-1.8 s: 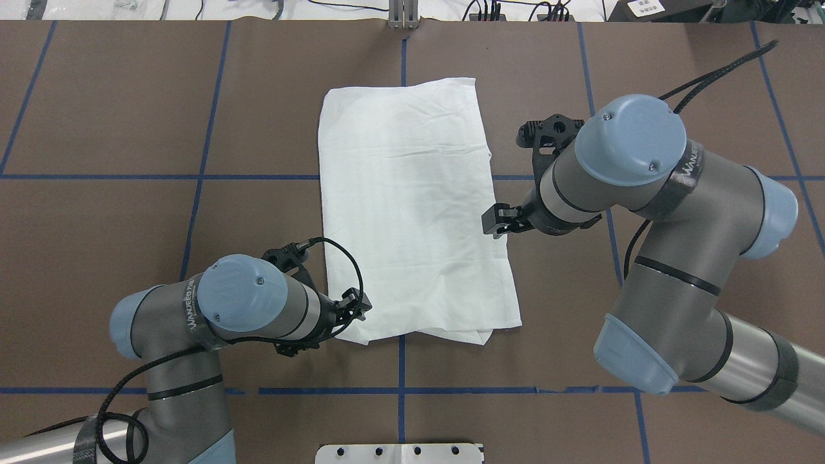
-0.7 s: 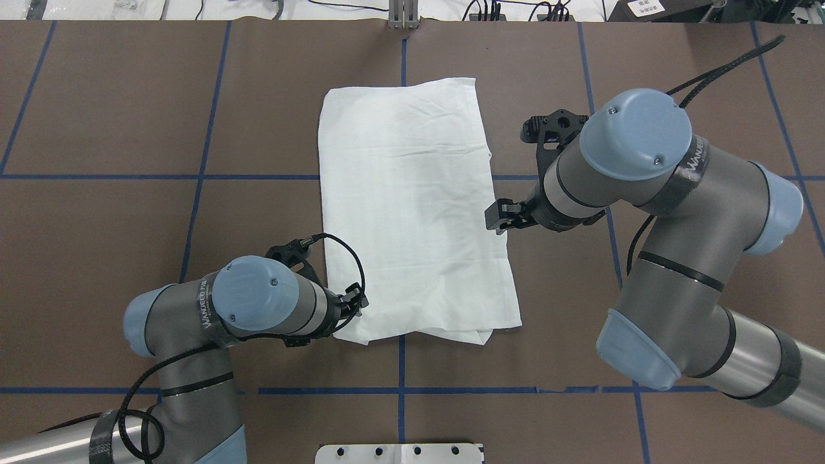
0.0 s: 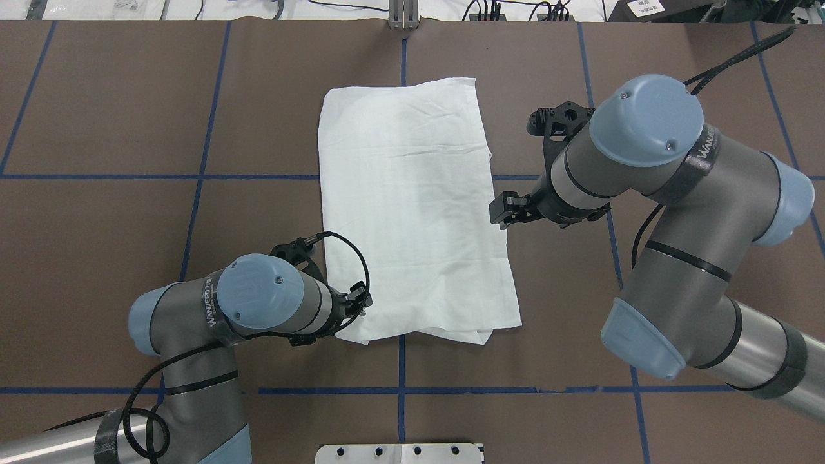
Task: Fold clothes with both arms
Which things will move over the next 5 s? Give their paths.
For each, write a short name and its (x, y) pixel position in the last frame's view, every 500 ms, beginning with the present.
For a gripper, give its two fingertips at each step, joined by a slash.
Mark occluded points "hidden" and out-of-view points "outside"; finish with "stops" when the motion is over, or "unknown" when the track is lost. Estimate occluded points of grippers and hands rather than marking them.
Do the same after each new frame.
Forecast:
robot's left gripper: (334, 329)/(362, 311) (340, 325)/(358, 313) (352, 319)/(354, 318) (356, 318)/(358, 317) (356, 318)/(358, 317) stops
robot's right gripper: (503, 224)/(558, 223) (504, 224)/(559, 222) (504, 225)/(559, 225) (490, 250)/(543, 262) (474, 285)/(521, 310) (459, 292)/(499, 324) (460, 304)/(499, 335) (464, 308)/(503, 339) (461, 316)/(501, 347) stops

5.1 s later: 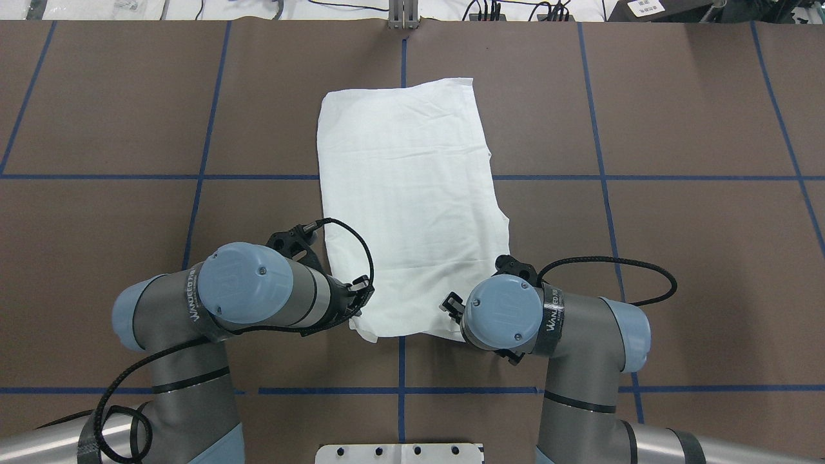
white cloth: (414, 213) (414, 213) (414, 213) (414, 213) (414, 213) (411, 220) (408, 229) (406, 254) (405, 286) (406, 266) (401, 251)
robot's left gripper: (355, 311)/(357, 310) (355, 311)/(357, 310) (356, 311)/(357, 310) (355, 311)/(357, 310) (356, 311)/(357, 310) (356, 311)/(358, 310) (352, 319)/(354, 318) (352, 364)/(354, 363) (333, 393)/(335, 392) (317, 297)/(319, 295) (313, 232)/(315, 231)
robot's right gripper: (458, 317)/(498, 347) (459, 316)/(499, 346) (462, 320)/(491, 342) (468, 326)/(481, 336) (470, 328)/(471, 328) (470, 322)/(471, 323) (466, 325)/(467, 326) (461, 378)/(462, 379) (467, 385)/(468, 386) (461, 304)/(463, 305) (464, 223)/(465, 224)

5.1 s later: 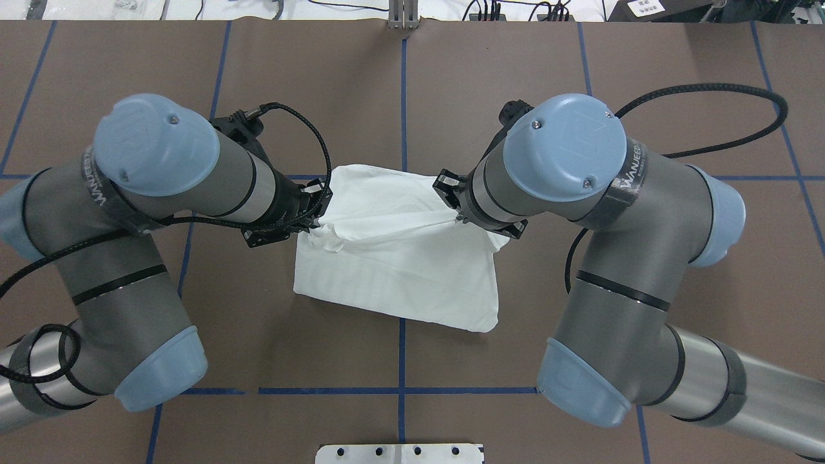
white cloth: (400, 249) (393, 236) (389, 223) (388, 217) (390, 214) stops
robot's left gripper: (314, 225)/(316, 224) (315, 186)/(317, 184) (319, 161)/(321, 160) (327, 151)/(329, 149) (308, 134)/(326, 117) (253, 116)/(292, 86) (130, 86)/(179, 75) outside/(9, 85) outside outside outside
robot's right gripper: (462, 215)/(463, 216) (441, 181)/(442, 181) (436, 156)/(437, 157) (434, 151)/(434, 151) (427, 133)/(448, 149) (425, 107)/(466, 135) (576, 67)/(623, 80) (798, 75)/outside outside outside outside

